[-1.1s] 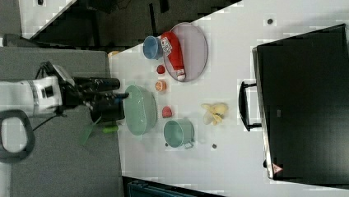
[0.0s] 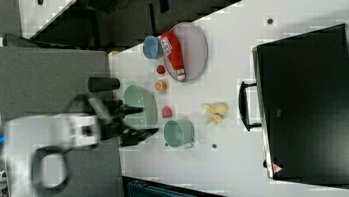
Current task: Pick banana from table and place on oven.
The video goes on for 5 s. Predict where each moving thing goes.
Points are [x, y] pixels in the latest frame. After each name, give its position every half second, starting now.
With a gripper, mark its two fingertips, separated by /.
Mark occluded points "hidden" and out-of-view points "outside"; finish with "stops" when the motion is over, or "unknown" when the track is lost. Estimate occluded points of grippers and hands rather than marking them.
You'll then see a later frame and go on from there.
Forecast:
peeled plush banana: [215, 113] [215, 113] [215, 113] [215, 112] [198, 112] [172, 112] [164, 113] [216, 117] [267, 122] [300, 123] [301, 120]
black robot gripper: [158, 130]/[143, 109] [187, 125]/[173, 107] [212, 121]/[198, 106] [220, 120]/[207, 108] [206, 119]/[193, 109] [179, 120]/[167, 110] [170, 122]/[158, 111] [219, 130]/[206, 117] [268, 138]/[255, 123] [297, 135]/[277, 118] [270, 121]/[240, 100]

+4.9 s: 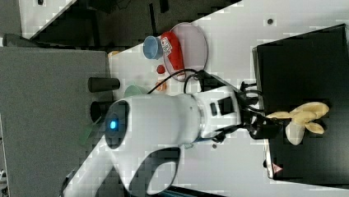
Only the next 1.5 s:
black robot gripper: [291, 120]/[258, 100] [205, 122]/[182, 100] [154, 126]/[137, 105] [125, 129]/[112, 109]

